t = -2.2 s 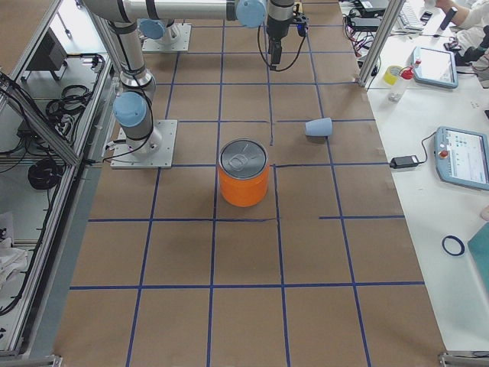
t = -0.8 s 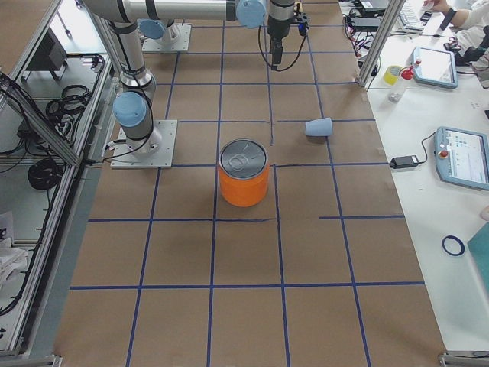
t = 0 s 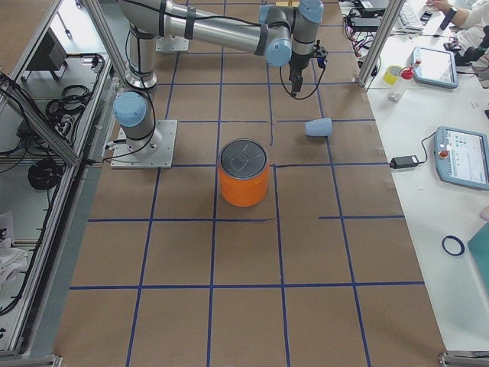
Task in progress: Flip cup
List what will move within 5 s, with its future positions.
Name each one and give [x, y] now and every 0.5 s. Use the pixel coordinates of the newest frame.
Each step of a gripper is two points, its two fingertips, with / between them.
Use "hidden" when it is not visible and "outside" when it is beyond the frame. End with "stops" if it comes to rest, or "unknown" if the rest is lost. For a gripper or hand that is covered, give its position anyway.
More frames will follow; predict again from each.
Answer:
light blue cup: [319, 128] [319, 128] [319, 128] [319, 128] [318, 125] [309, 104] [299, 82] [290, 61] [287, 63] [285, 64] [283, 65]
black robot gripper: [294, 97]/[294, 90] [306, 115]/[305, 107] [317, 133]/[316, 124] [321, 138]/[320, 128] [321, 136]/[320, 126] [312, 110]/[309, 102] [303, 84]/[299, 78] [295, 60]/[289, 55] [292, 60]/[284, 57] [291, 60]/[282, 57] [290, 60]/[280, 58]

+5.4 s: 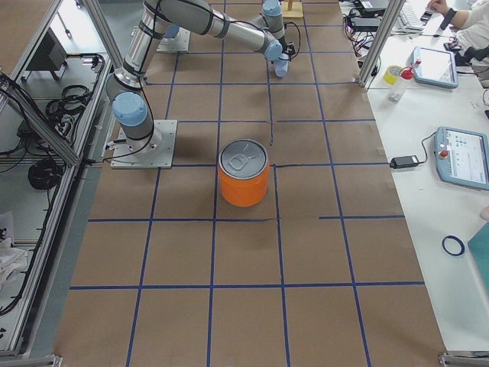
light blue cup: [281, 66] [280, 65] [278, 64] [279, 63] [280, 62] [283, 55] [286, 50] hidden hidden hidden hidden
black robot gripper: [289, 60]/[279, 58] [297, 65]/[290, 61] [305, 70]/[301, 65] [300, 76]/[297, 70] [295, 82]/[294, 75] [292, 81]/[292, 75] [290, 79]/[290, 73] [289, 80]/[289, 74] stops

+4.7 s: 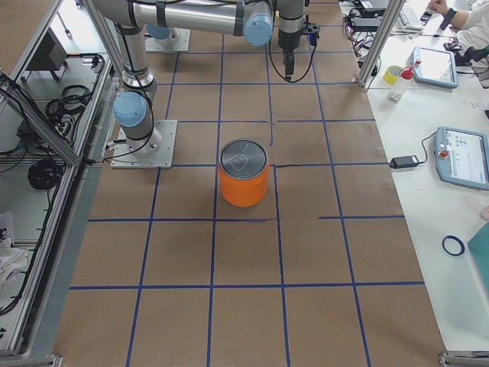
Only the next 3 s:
black robot gripper: [288, 82]/[288, 76] [287, 83]/[287, 77] [283, 81]/[283, 75] [278, 78]/[278, 72] [273, 75]/[273, 69] [269, 74]/[269, 68] [265, 73]/[265, 67]

